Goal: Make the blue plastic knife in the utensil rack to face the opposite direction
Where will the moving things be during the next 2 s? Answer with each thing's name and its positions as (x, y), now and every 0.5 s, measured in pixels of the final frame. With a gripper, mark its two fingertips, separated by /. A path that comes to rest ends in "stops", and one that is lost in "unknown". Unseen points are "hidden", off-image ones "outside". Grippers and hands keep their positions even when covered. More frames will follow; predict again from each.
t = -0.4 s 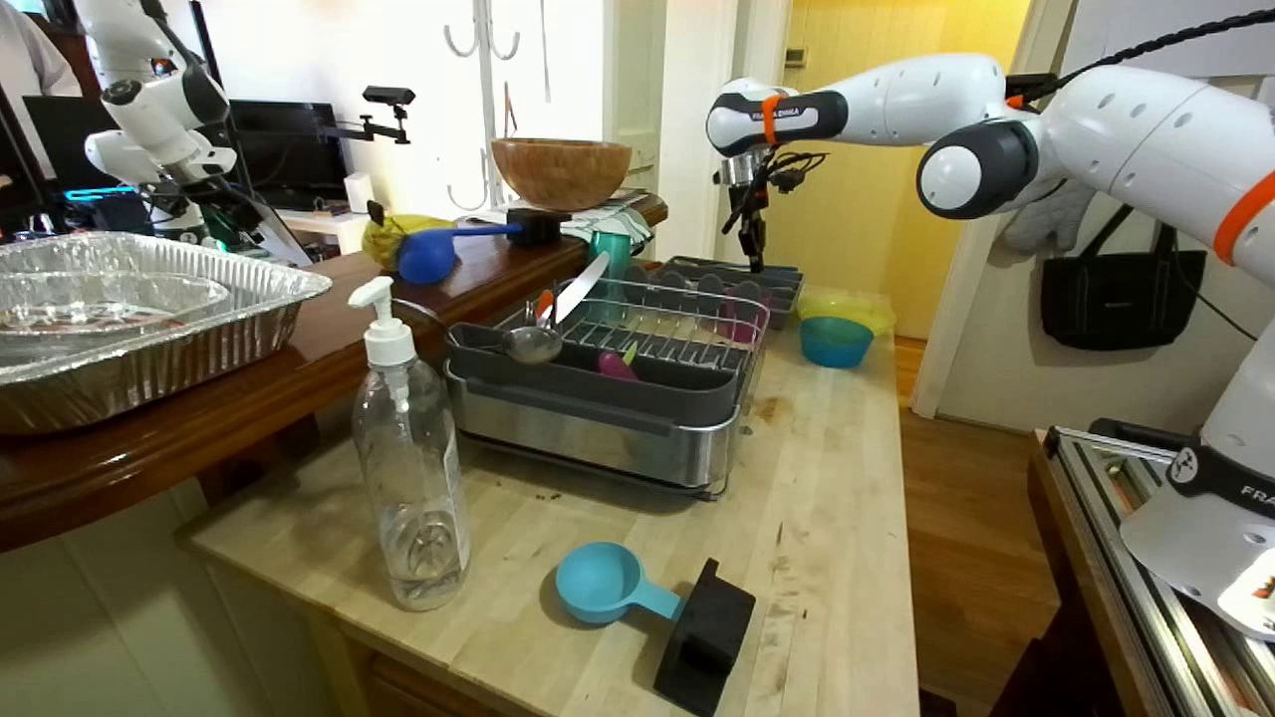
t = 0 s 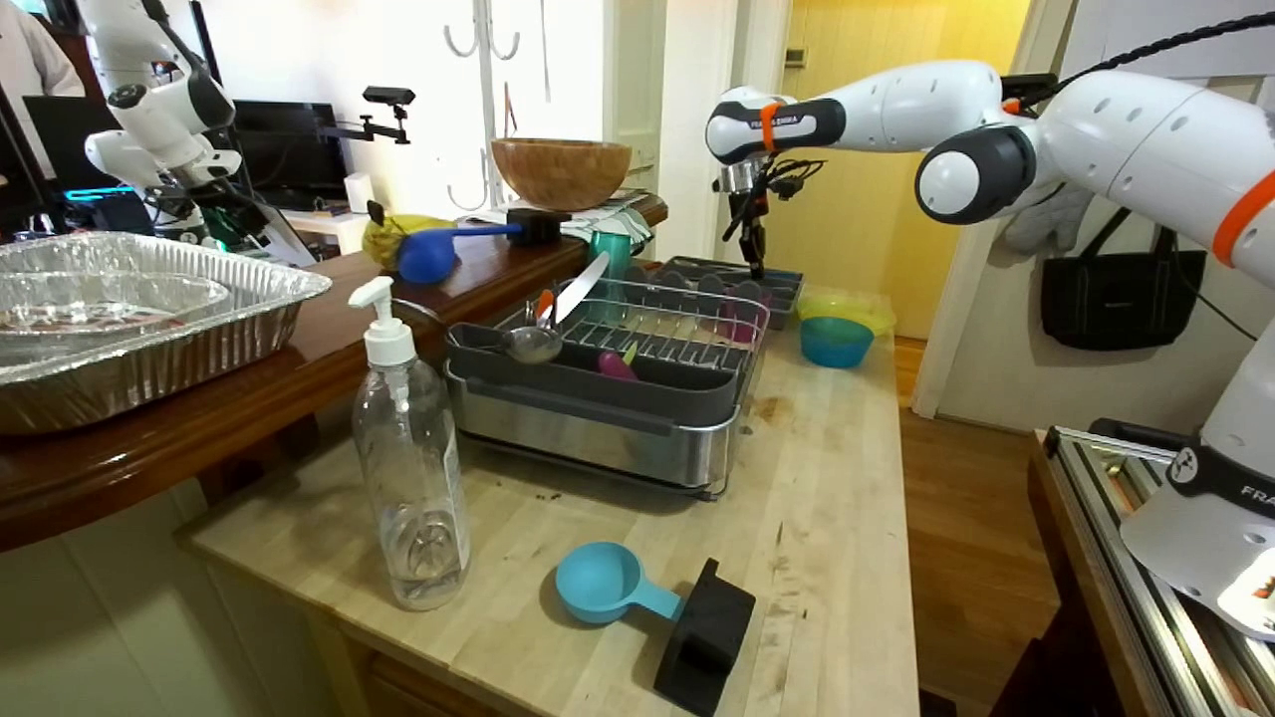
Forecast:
gripper: (761, 277)/(760, 279) (761, 279)/(758, 282) (762, 264)/(754, 272) (768, 234)/(751, 240) (774, 217)/(753, 222)

